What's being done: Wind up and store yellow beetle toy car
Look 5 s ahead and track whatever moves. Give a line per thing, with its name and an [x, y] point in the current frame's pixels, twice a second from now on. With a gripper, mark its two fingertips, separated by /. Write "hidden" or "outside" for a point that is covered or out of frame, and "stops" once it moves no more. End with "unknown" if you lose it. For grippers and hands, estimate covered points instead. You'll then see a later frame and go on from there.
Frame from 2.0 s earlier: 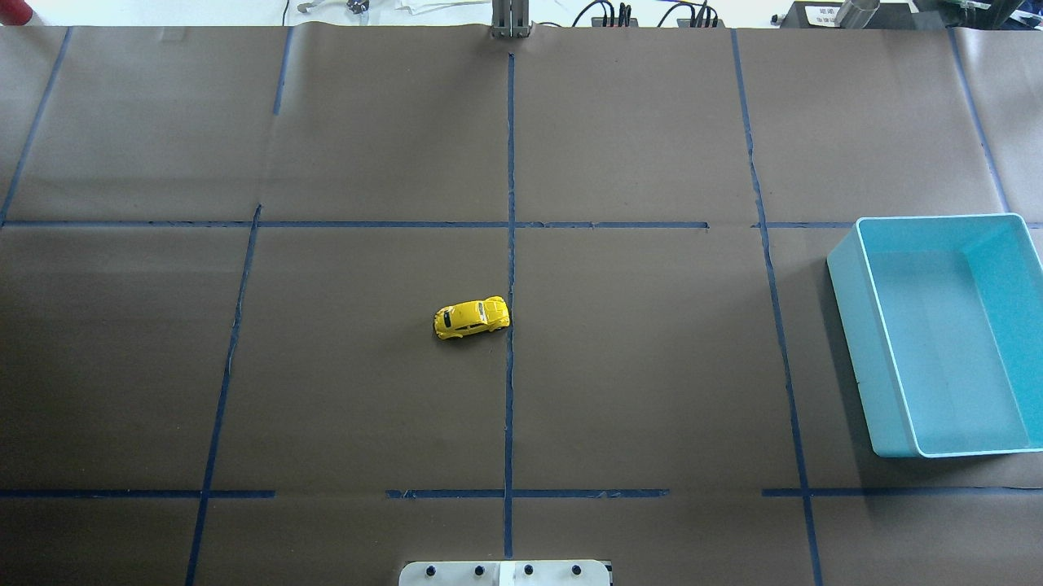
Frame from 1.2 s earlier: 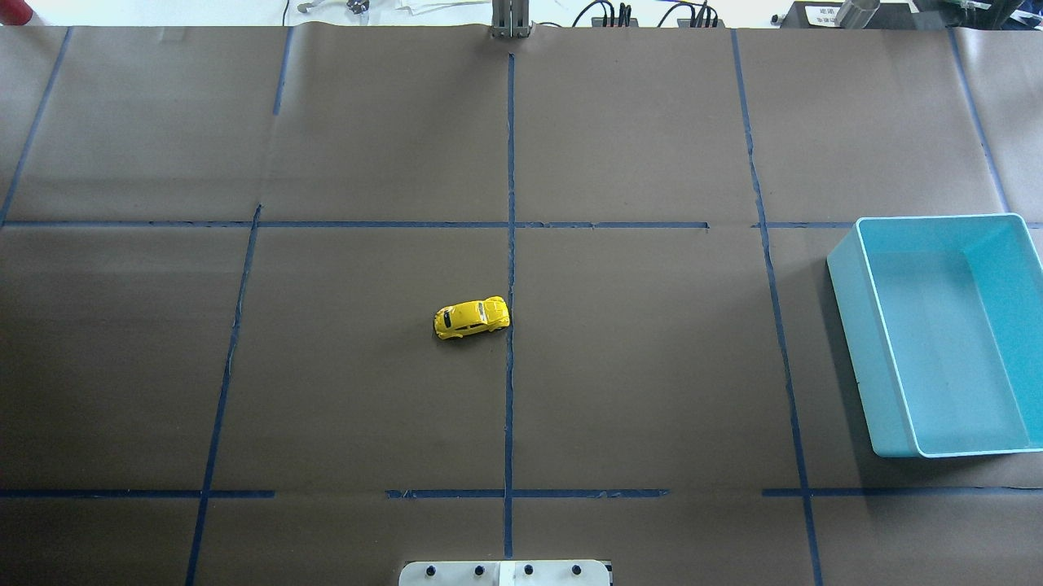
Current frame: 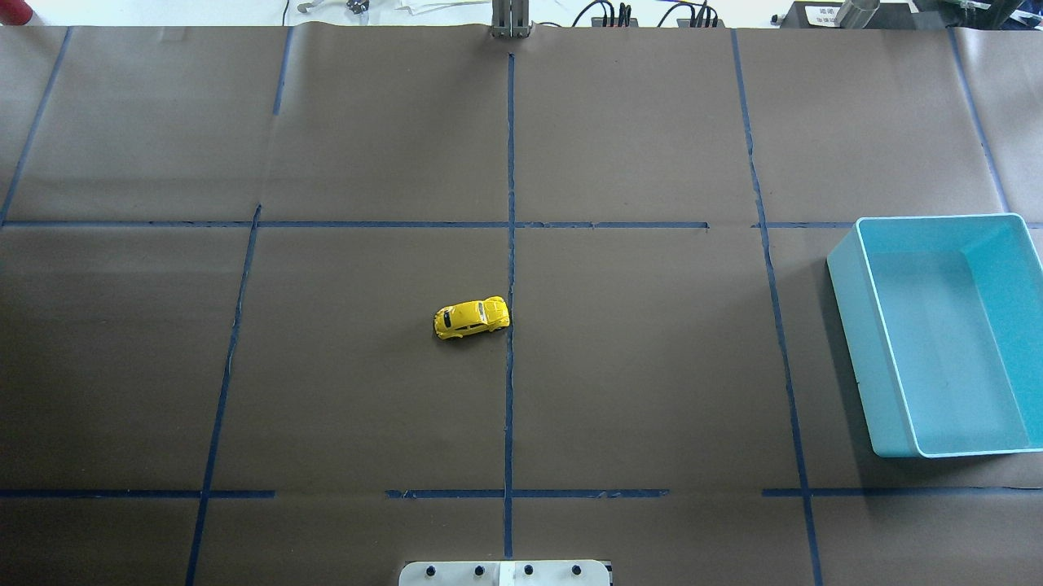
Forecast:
robot's left gripper: outside outside/[7, 175] [213, 160]/[243, 208] [334, 222]/[353, 280] [386, 259]/[395, 321] [441, 265]/[449, 326] [453, 273]/[461, 332] [453, 275]/[461, 332] [460, 280]/[468, 336] [466, 281]/[474, 335] [469, 289]/[477, 338]

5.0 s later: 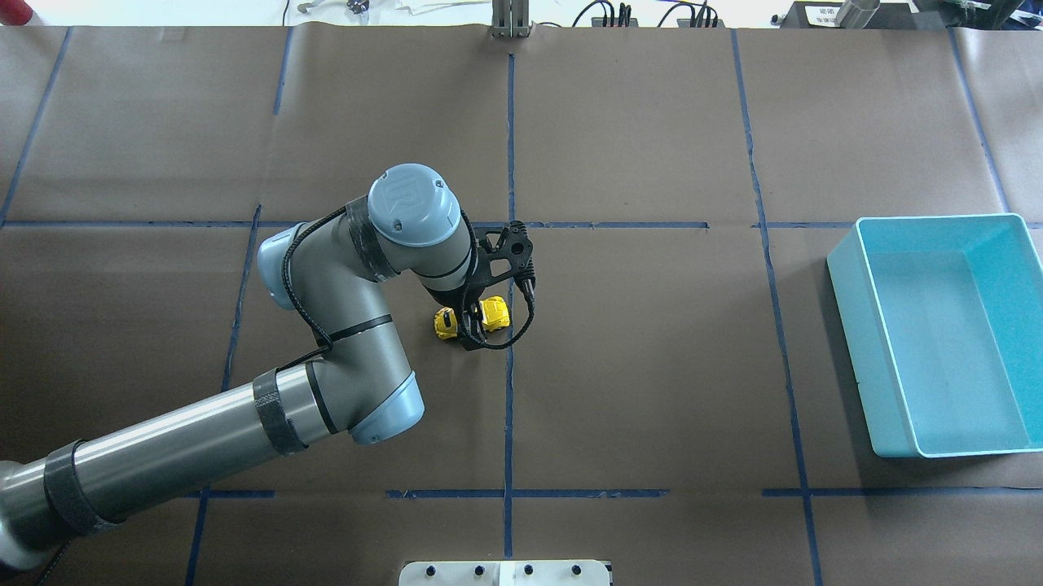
yellow beetle toy car: [473, 317] [473, 317] [476, 313] [499, 306] [531, 329] [523, 332] [515, 329] [481, 329] [449, 332] [433, 336] [416, 337]
robot's left gripper: [469, 289]/[477, 338] [475, 299]/[480, 329] [480, 299]/[483, 325] [503, 295]/[504, 322] [534, 317]/[534, 345] [529, 320]/[527, 348] [511, 313]/[509, 340] [487, 316]/[484, 342] [451, 321]/[447, 348] [438, 323]/[435, 351] [425, 327]/[421, 354]

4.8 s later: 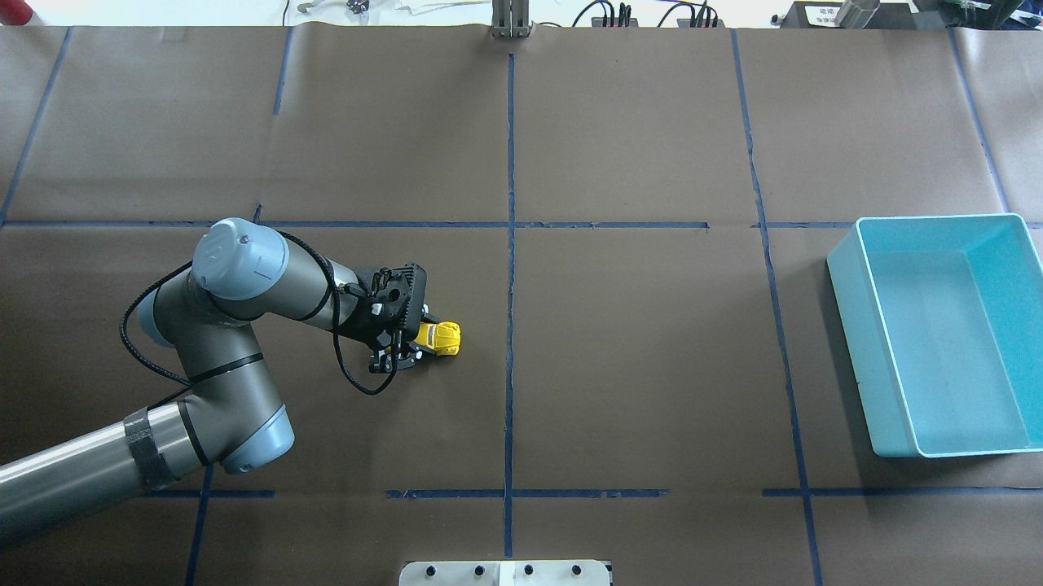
yellow beetle toy car: [422, 337] [403, 336] [389, 335] [393, 335] [553, 339] [671, 340] [733, 340] [748, 340] stops
robot's left gripper: [429, 326]/[425, 353] [415, 327]/[411, 354] [385, 323]/[381, 350] [318, 308]/[308, 370] [280, 314]/[267, 377] [242, 314]/[228, 378] [156, 328]/[145, 396] outside outside outside outside
robot's right gripper: outside outside outside outside outside outside outside outside outside outside [1022, 241]/outside

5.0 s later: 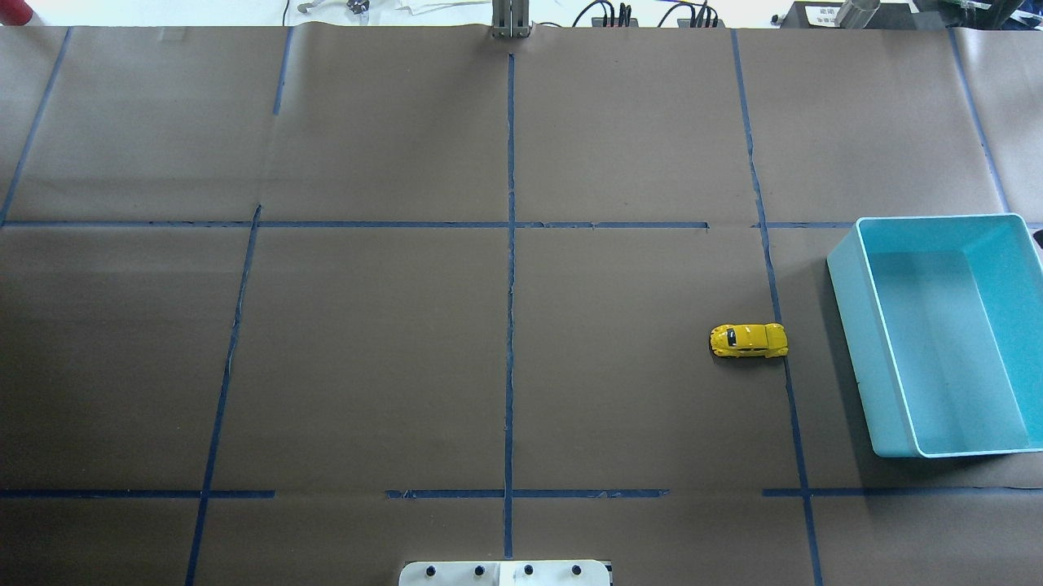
robot's right gripper: [1022, 241]/outside [951, 268]/[970, 230] [885, 286]/[898, 231] [831, 330]/[835, 265] [795, 378]/[791, 312] [784, 399]/[777, 335] [775, 394]/[768, 332] [769, 386]/[760, 325] [769, 382]/[759, 322] [765, 372]/[756, 312] [752, 366]/[742, 307]

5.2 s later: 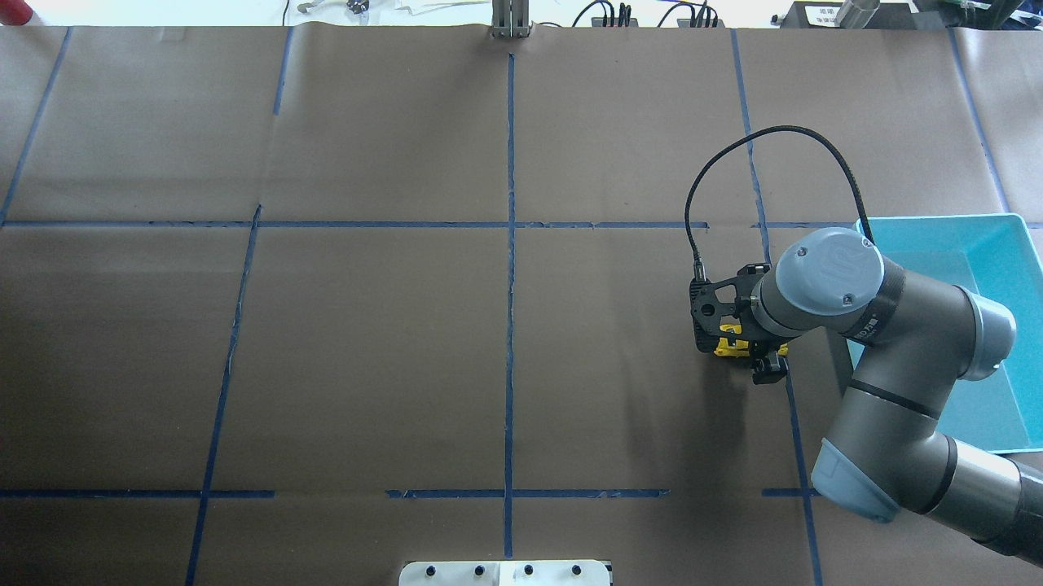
yellow beetle toy car: [748, 340] [748, 340] [750, 338] [756, 332] [800, 293] [896, 298] [958, 323] [969, 333] [973, 340] [966, 343] [953, 348]
robot's right gripper: [755, 368]/[744, 310] [760, 377]/[747, 322] [756, 373]/[747, 335] [760, 356]/[754, 328] [795, 319]/[791, 289] [894, 318]/[883, 286] [969, 340]/[956, 308] [979, 349]/[968, 319] [982, 356]/[972, 326] [974, 360]/[963, 331] [963, 365]/[952, 336]

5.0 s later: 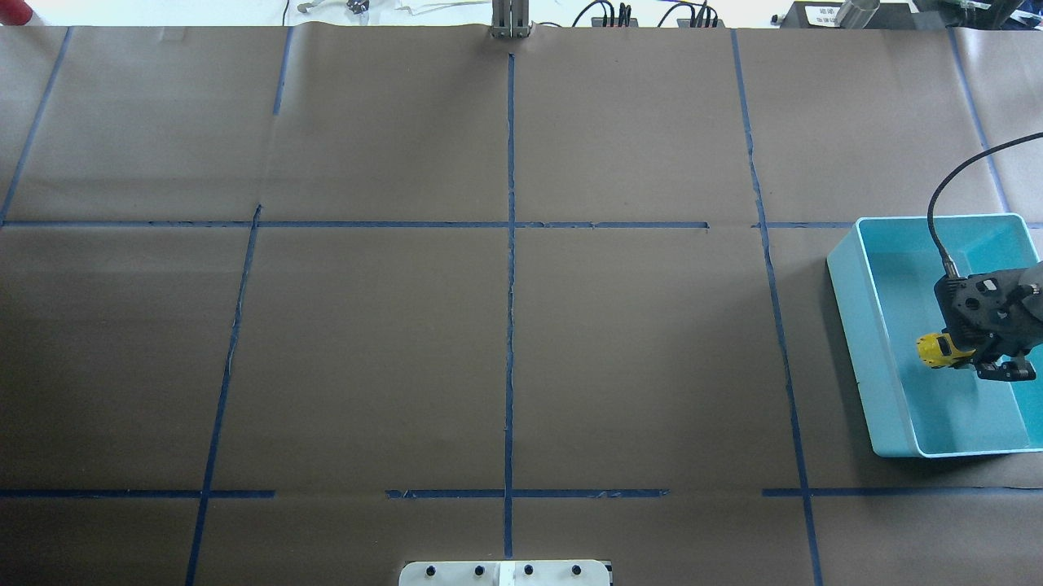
yellow beetle toy car: [953, 348] [952, 348] [929, 340] stops
robot's right gripper: [963, 365]/[952, 336] [964, 374]/[947, 331] [964, 385]/[939, 325] [1020, 345]/[1006, 283] outside outside outside outside stops

